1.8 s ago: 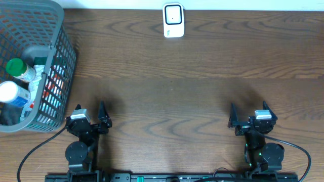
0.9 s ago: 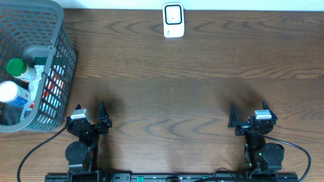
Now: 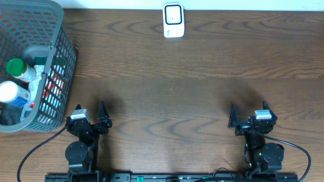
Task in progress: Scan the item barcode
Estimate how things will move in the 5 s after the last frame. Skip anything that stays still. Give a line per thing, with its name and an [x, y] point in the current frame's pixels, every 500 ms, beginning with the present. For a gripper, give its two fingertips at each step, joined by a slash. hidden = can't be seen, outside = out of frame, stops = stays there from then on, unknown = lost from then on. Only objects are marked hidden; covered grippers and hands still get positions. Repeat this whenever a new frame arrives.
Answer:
robot's left gripper: [80, 106]/[101, 102] [80, 106]/[101, 102] [80, 106]/[101, 102] [80, 106]/[101, 102] [80, 106]/[101, 102] [80, 106]/[101, 102] [80, 106]/[101, 102] [81, 107]/[102, 104] [84, 118]/[104, 113] [78, 100]/[101, 94] [56, 68]/[87, 57]

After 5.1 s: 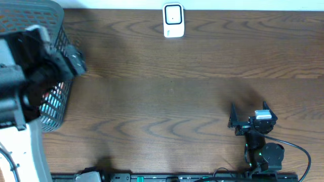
robot's left gripper: [46, 67]/[77, 53] outside/[22, 44] outside outside outside outside outside outside/[8, 71] [1, 100]/[16, 78] [3, 104]/[16, 81] [6, 103]/[17, 85]

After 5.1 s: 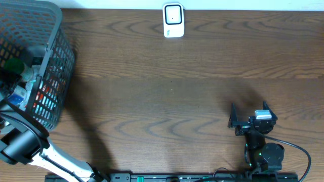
white tub with blue label: [12, 93] [15, 89] [17, 86] stops
robot's left gripper: [6, 100]/[17, 84] [14, 87]/[28, 71] [9, 84]/[26, 65] outside/[15, 76] [3, 93]/[19, 73] [10, 94]/[26, 74] [10, 92]/[23, 77] outside/[7, 63] [4, 92]/[20, 73] [3, 90]/[19, 71] [8, 91]/[21, 75]

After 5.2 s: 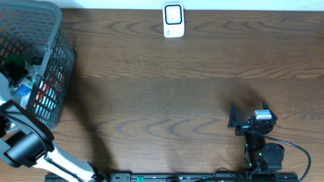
white tub with blue label: [18, 84] [2, 72] [12, 45] [89, 45] [143, 84] [171, 115] [177, 128] [179, 129] stops
robot's left gripper: [7, 91]/[20, 75] outside outside/[4, 32] [80, 52]/[103, 45] [137, 81]/[159, 84] [166, 110]/[183, 117] [172, 122]/[188, 130] [173, 118]/[192, 127] [173, 118]/[192, 127] [171, 106]/[190, 114] [154, 76]/[176, 80]

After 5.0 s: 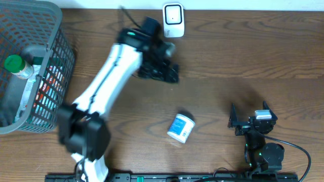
white tub with blue label: [181, 128] [184, 130] [188, 132] [192, 135] [195, 137] [199, 140] [203, 142] [206, 144] [211, 147] [214, 150] [215, 150]
robot's left gripper: [154, 76]/[176, 80] [74, 44]/[103, 39] outside/[21, 26] outside outside/[2, 43] outside/[6, 45] outside/[5, 44] outside/[17, 57] outside/[20, 65] outside/[18, 62] outside/[4, 51]

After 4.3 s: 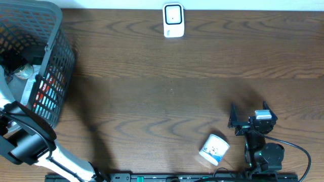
robot's left gripper: outside/[20, 64] outside/[6, 53] outside/[6, 54] outside/[9, 57] outside/[16, 61] outside/[12, 59] outside/[4, 55] outside/[12, 58] [4, 76]/[22, 58] [10, 74]/[26, 55] [12, 72]/[24, 58]

